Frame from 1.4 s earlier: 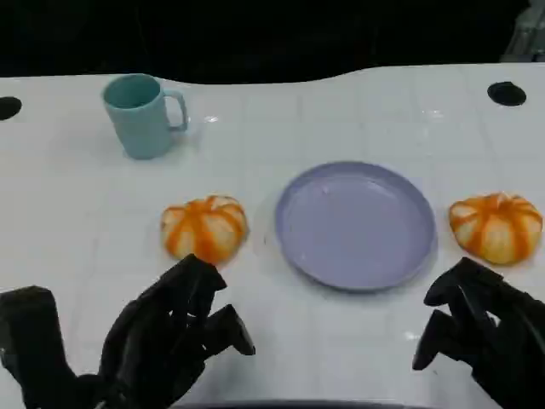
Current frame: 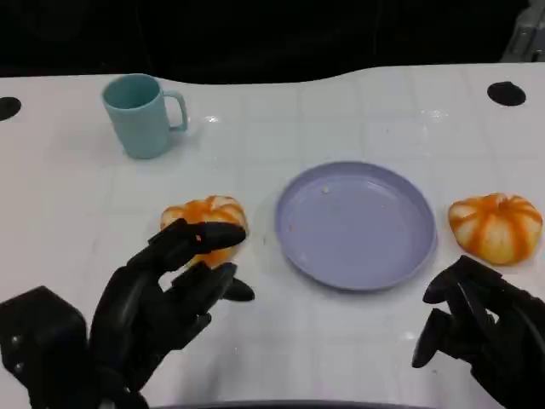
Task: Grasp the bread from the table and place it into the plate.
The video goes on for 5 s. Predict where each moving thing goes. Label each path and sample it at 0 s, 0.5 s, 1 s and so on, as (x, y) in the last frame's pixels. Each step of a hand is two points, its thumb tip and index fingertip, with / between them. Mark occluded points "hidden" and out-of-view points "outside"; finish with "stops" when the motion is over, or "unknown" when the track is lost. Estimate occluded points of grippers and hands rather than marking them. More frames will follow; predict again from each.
orange striped bread bun: (204, 230) (204, 230) (204, 230) (204, 230) (204, 230) (204, 230) (204, 230) (205, 228) (209, 220) (226, 183) (292, 160)
left black robot hand: (251, 296)/(244, 233) (242, 307)/(246, 215) (210, 315)/(241, 199) (201, 295)/(248, 189) (203, 276)/(238, 187) (205, 269)/(229, 192) (207, 269)/(227, 196) (205, 258)/(224, 199) (210, 248)/(227, 188) (226, 213)/(239, 155) (290, 192)/(305, 136)

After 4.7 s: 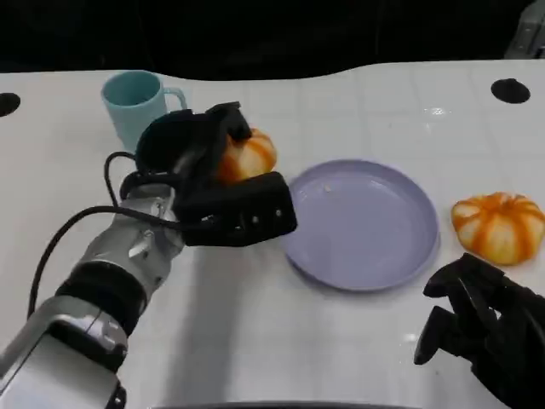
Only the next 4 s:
orange striped bread bun: (235, 161) (330, 159) (352, 198) (350, 220) (352, 243) stops
left black robot hand: (235, 193)/(247, 135) (326, 192)/(343, 136) (351, 228)/(370, 172) (352, 247)/(370, 193) (356, 235)/(370, 181) (382, 206)/(381, 141) (346, 180)/(356, 131) (295, 256)/(280, 191) (261, 313)/(232, 247)

